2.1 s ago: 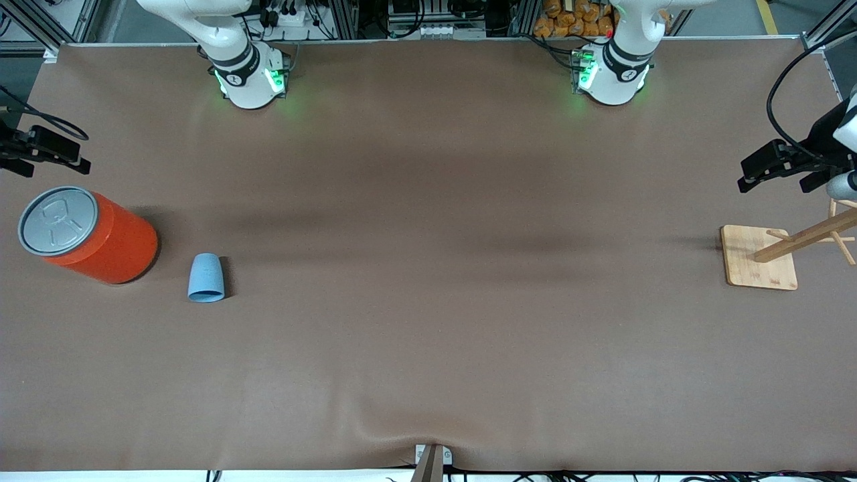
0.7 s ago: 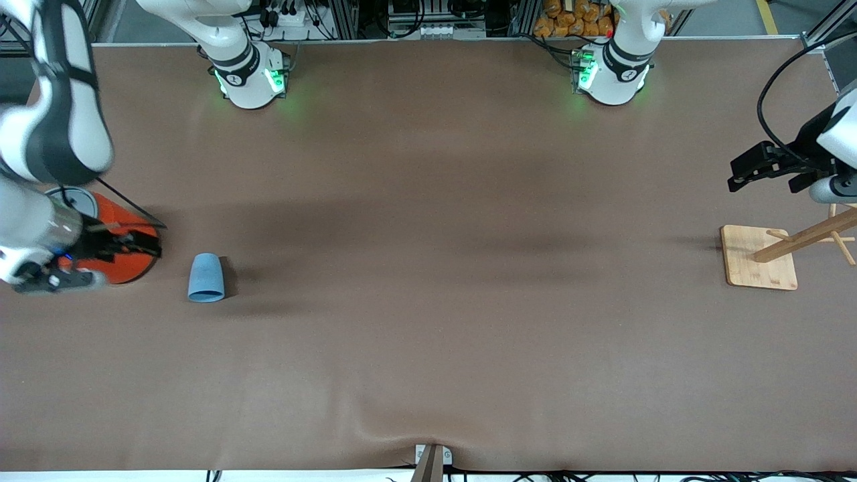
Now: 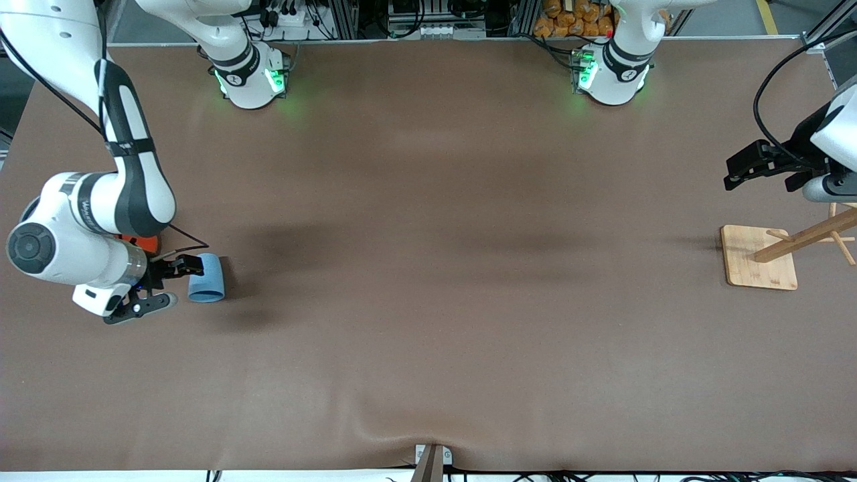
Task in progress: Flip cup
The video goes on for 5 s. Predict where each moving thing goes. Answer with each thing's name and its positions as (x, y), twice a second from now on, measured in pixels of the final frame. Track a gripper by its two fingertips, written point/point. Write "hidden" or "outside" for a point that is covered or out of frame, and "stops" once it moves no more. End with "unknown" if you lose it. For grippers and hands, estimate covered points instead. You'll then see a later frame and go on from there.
light blue cup: (206, 278) (206, 278) (208, 279) (205, 283) (224, 286) (302, 283) (380, 280) (407, 284) stops
robot's left gripper: (728, 186)/(785, 187) (729, 184)/(785, 185) (727, 184)/(784, 185) (730, 184)/(786, 185) (729, 184)/(786, 185) (726, 184)/(782, 186) (720, 188)/(774, 190) (715, 192)/(767, 194) (713, 193)/(765, 195) (646, 205)/(681, 212) (559, 239)/(583, 243)
robot's right gripper: (161, 284)/(199, 272) (182, 283)/(216, 270) (191, 286)/(223, 274) (190, 290)/(217, 276) (200, 298)/(222, 272) (306, 303)/(318, 273) (395, 294)/(398, 266) (403, 300)/(405, 266) (370, 296)/(377, 258) (254, 307)/(281, 269) (145, 280)/(191, 251)

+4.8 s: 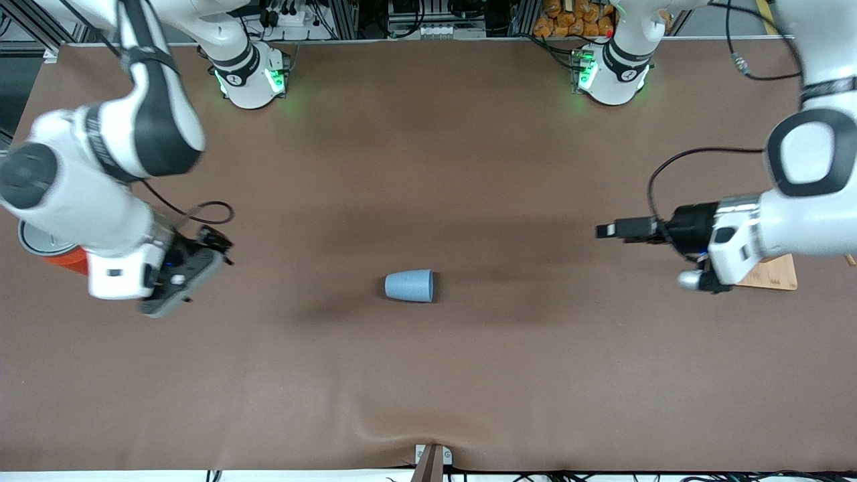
light blue cup: (410, 287) (410, 284) (410, 284) (410, 284) (410, 284) (410, 284) (410, 284) (410, 284) (413, 284) (426, 286) (439, 288)
robot's left gripper: (594, 233)/(620, 238) (516, 243)/(537, 251) (463, 263)/(481, 270) (443, 278)/(460, 281) (427, 282)/(444, 284) (418, 281)/(435, 282) (414, 280)/(431, 283) (409, 279)/(423, 282) (411, 280)/(415, 281) (411, 285)/(413, 286) (406, 287)/(408, 287)
robot's right gripper: (184, 296)/(224, 262) (92, 242)/(145, 226) (37, 195)/(91, 194) (29, 174)/(82, 176) (33, 164)/(85, 166) (36, 160)/(88, 162) (33, 166)/(85, 168) (26, 167)/(79, 169) (23, 170)/(77, 172) stops

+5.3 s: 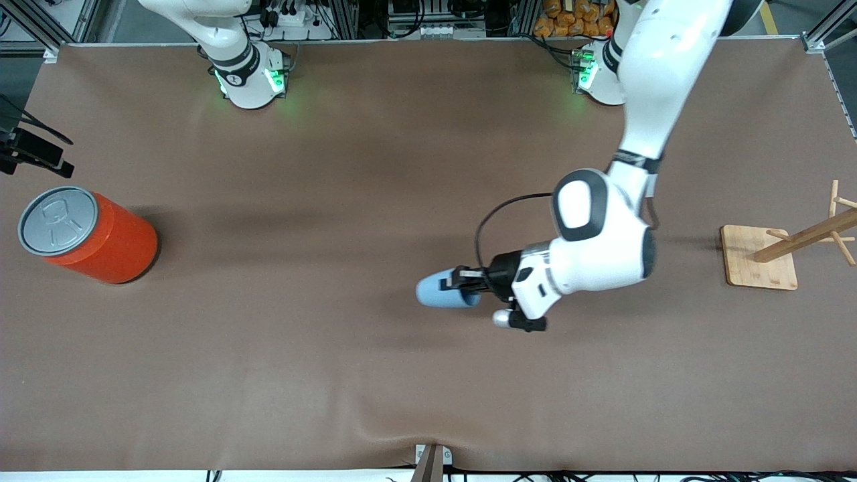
light blue cup: (447, 289) (561, 283) (624, 268) (631, 259) (627, 255) stops
robot's left gripper: (439, 286)/(441, 286) (559, 278)/(562, 278) (611, 263)/(613, 263) (620, 255)/(623, 256) (614, 253)/(618, 253) (610, 251)/(621, 250) (601, 257)/(636, 254) (613, 267)/(655, 263) (645, 278)/(689, 271) (671, 241)/(721, 236) (702, 195)/(757, 189)

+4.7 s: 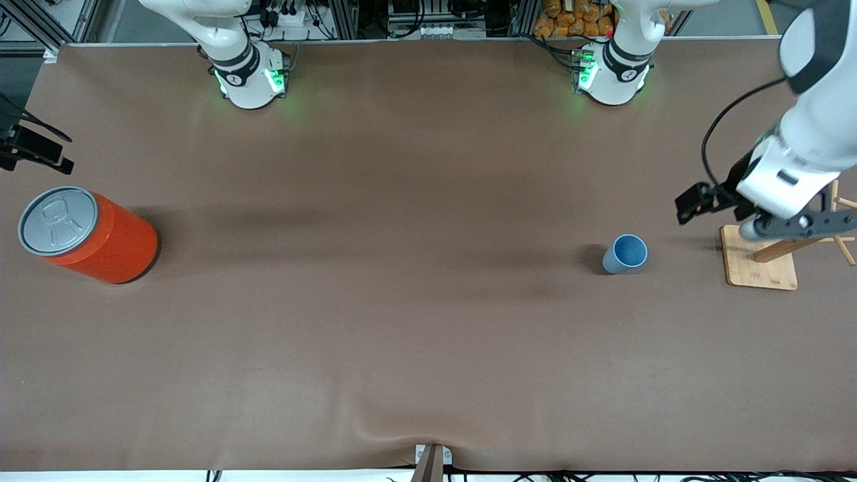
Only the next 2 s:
robot's left gripper: (681, 221)/(734, 217) (710, 195)/(765, 191) (761, 175)/(820, 172) (762, 170)/(821, 167) (759, 169)/(817, 165)

